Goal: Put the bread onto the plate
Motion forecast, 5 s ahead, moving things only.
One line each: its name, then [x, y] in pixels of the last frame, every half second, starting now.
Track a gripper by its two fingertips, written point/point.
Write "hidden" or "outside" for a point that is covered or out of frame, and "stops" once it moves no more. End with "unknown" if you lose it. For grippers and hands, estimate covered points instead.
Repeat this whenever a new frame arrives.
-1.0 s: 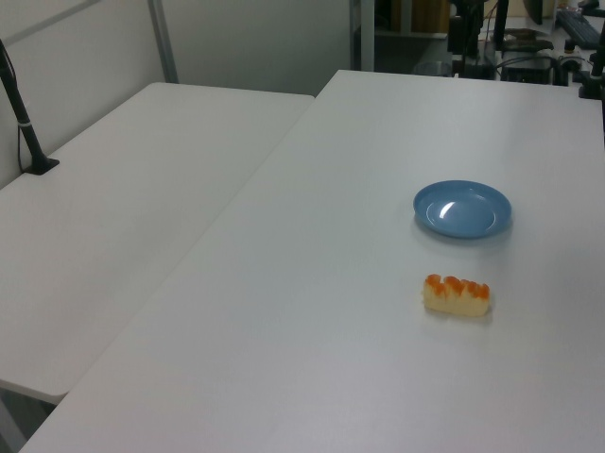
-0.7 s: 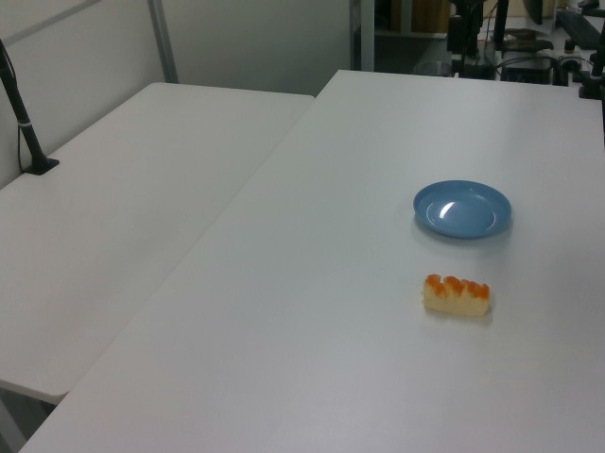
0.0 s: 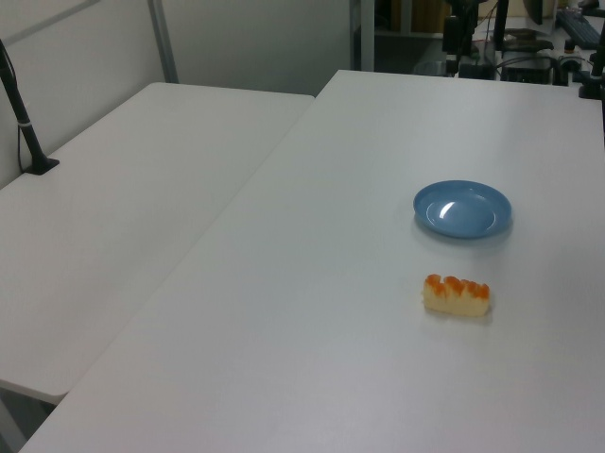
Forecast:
golden bread roll: [457, 295] [457, 295] [457, 295] [457, 295] [456, 295] [454, 295] [452, 220] [452, 184] [453, 205] stops
gripper: [465, 57]/[453, 73] [457, 67]/[446, 84] [439, 115]/[431, 137] [451, 222]/[449, 253] [464, 265]/[464, 299] [457, 296]/[457, 313] [455, 220]/[454, 230] [457, 188]/[456, 197] [456, 195]/[454, 217] [451, 111]/[443, 134] [454, 65]/[443, 85]

